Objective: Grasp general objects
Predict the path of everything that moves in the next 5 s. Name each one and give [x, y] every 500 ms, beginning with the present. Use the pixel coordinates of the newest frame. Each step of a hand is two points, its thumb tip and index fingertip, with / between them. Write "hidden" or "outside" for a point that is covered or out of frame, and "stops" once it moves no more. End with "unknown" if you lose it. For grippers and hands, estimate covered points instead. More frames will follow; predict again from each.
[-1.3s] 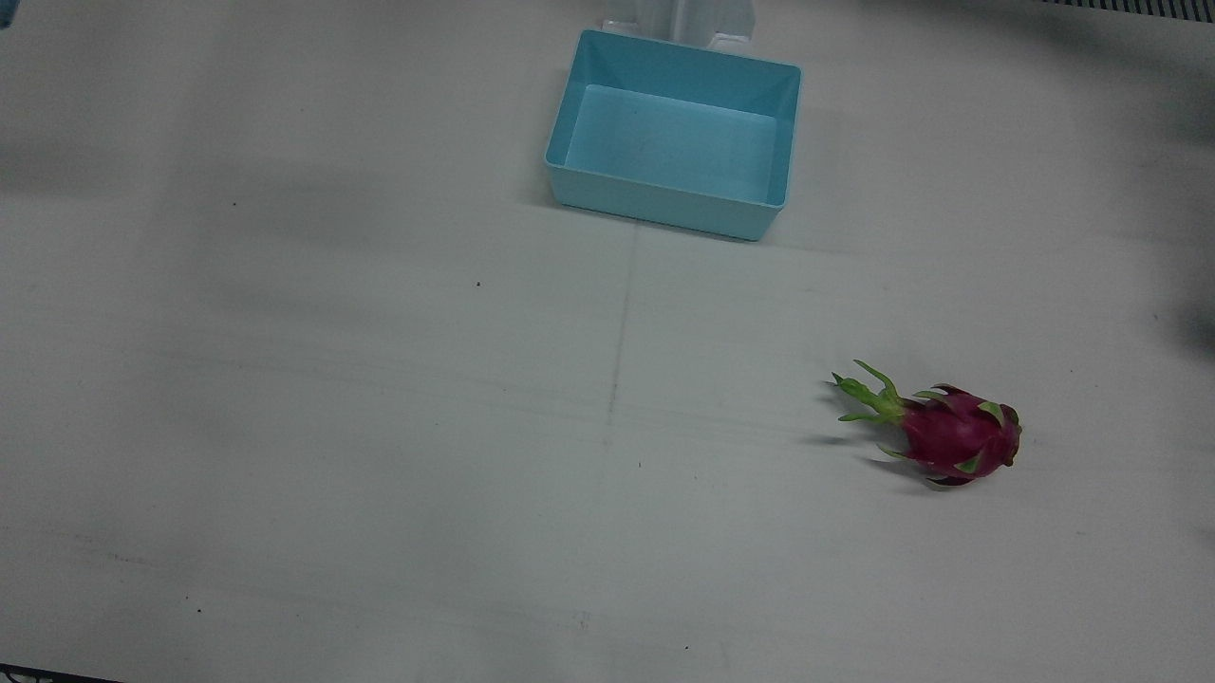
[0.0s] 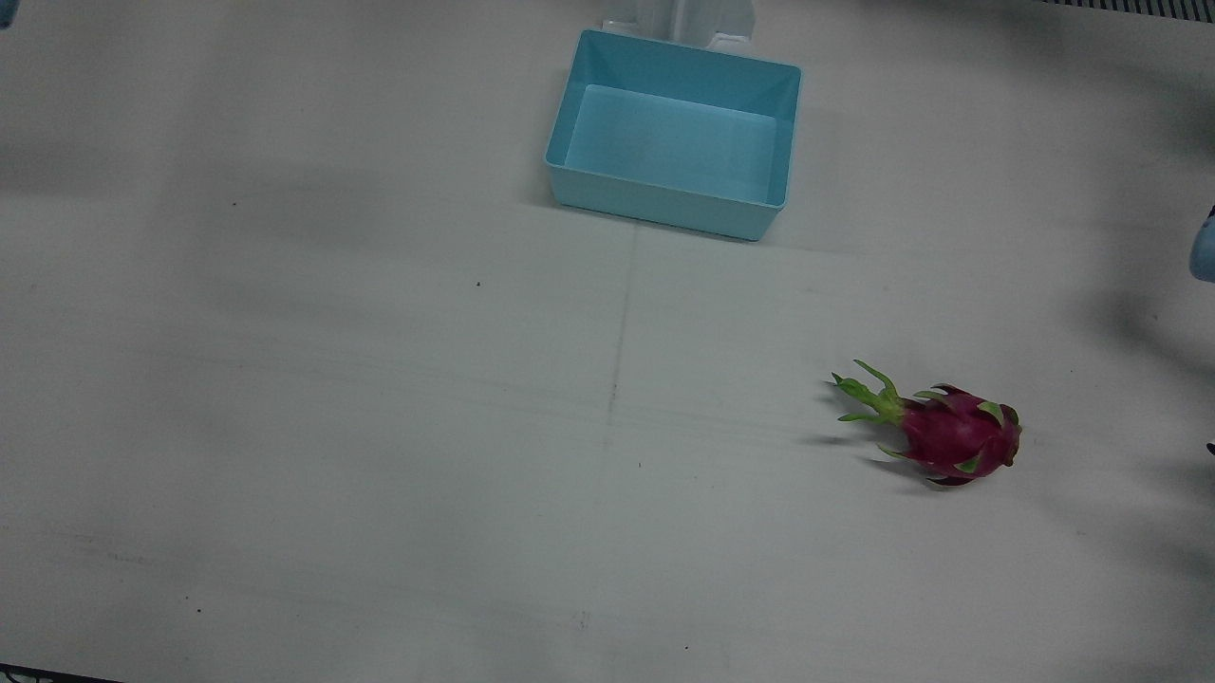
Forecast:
pink dragon fruit: [945, 429] [945, 429] [945, 429] [945, 429] [945, 429] [945, 429] [942, 424] [933, 415] [930, 399] [924, 385] [917, 373]
white five-fingered robot hand: [1207, 446]/[1213, 620] [1150, 423]/[1156, 600] [1093, 401]/[1097, 580] [1057, 390]/[1050, 563] [1038, 388]/[1013, 547] [1020, 386]/[976, 532] [997, 386]/[943, 516] [971, 389]/[916, 501] [974, 382]/[918, 465] [971, 369]/[908, 441] [959, 351]/[887, 426]

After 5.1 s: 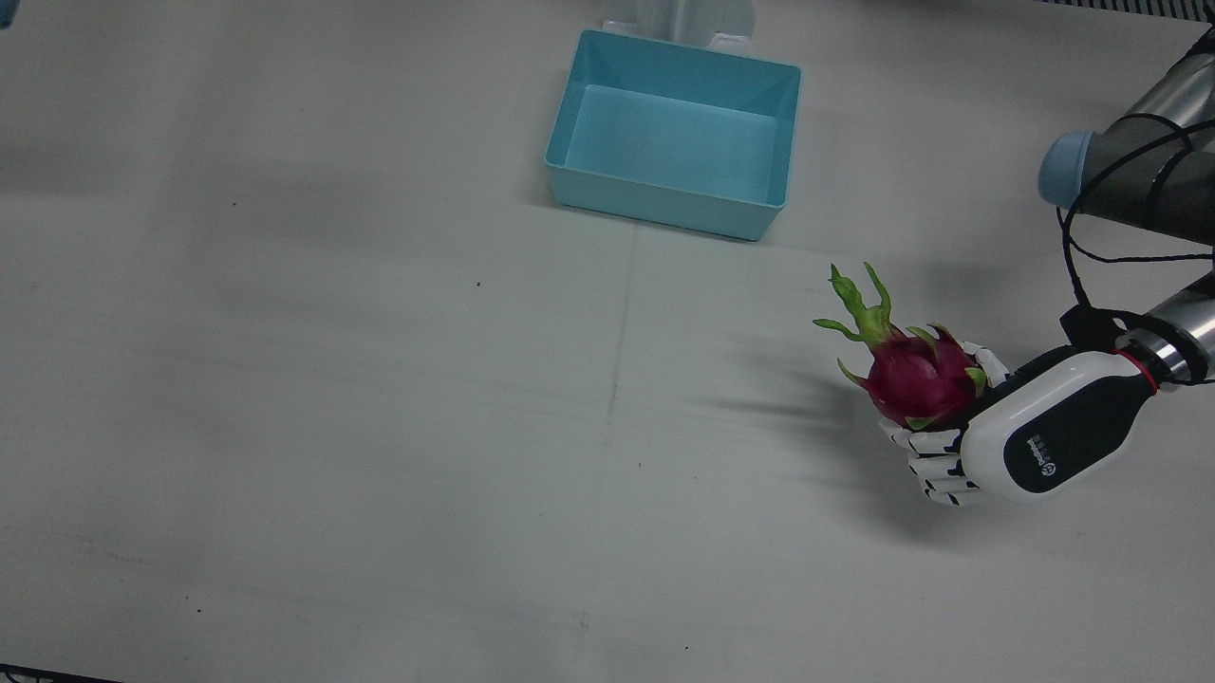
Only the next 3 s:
pink dragon fruit: [915, 370] [847, 243] [785, 130] [752, 86] [734, 58] [717, 30] [708, 15]
white five-fingered robot hand: [957, 347]/[883, 423] [897, 241]/[807, 295] [841, 146]/[737, 180] [807, 112]/[703, 132] [791, 76]/[681, 99] [775, 40]/[660, 66] [767, 21]/[649, 49]

